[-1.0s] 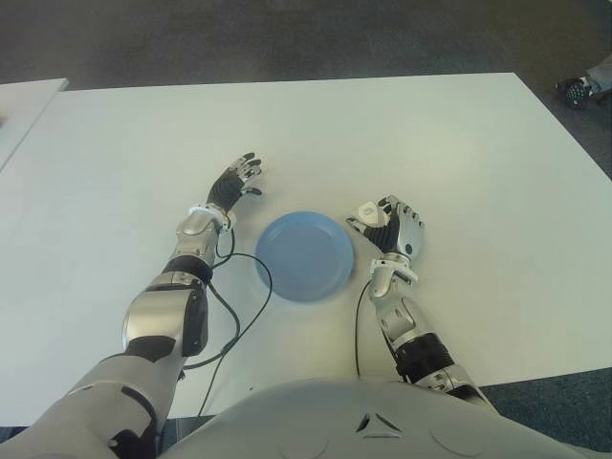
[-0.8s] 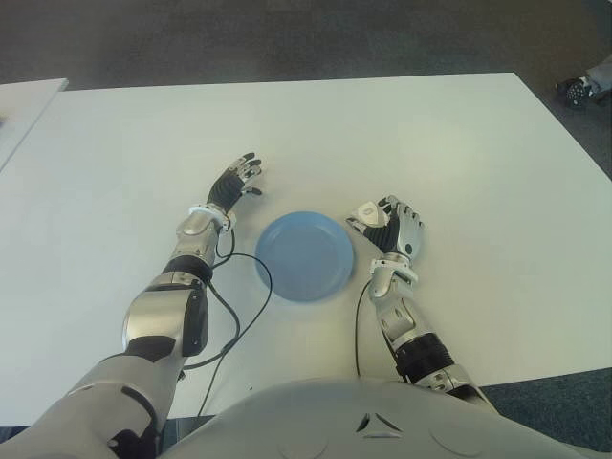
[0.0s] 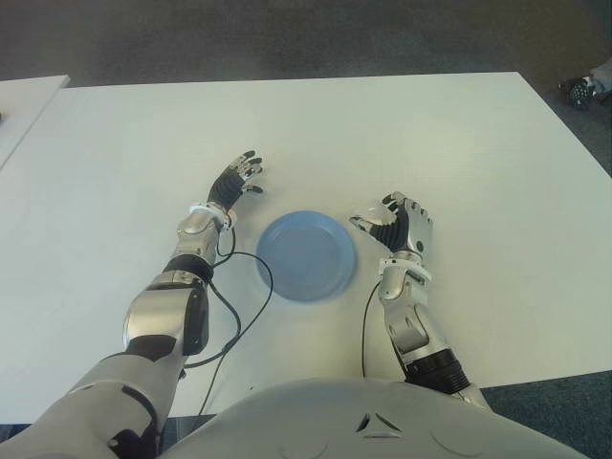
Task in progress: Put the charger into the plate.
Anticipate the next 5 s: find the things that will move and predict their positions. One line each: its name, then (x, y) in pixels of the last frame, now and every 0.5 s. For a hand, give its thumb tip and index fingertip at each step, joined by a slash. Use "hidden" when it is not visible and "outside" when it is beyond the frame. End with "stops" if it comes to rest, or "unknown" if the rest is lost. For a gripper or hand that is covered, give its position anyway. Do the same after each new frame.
white charger: (377, 215) (364, 196) (347, 197) (336, 205) (325, 213) (314, 221) (315, 238) stops
right robot hand: (351, 219)/(382, 201) (336, 204)/(371, 179) (320, 208)/(353, 179) (311, 217)/(341, 185) (302, 227)/(329, 190) (293, 236)/(318, 196) (282, 236)/(312, 179) (274, 230)/(304, 177) (326, 195)/(362, 148) (376, 168)/(413, 133) (383, 179)/(407, 155)

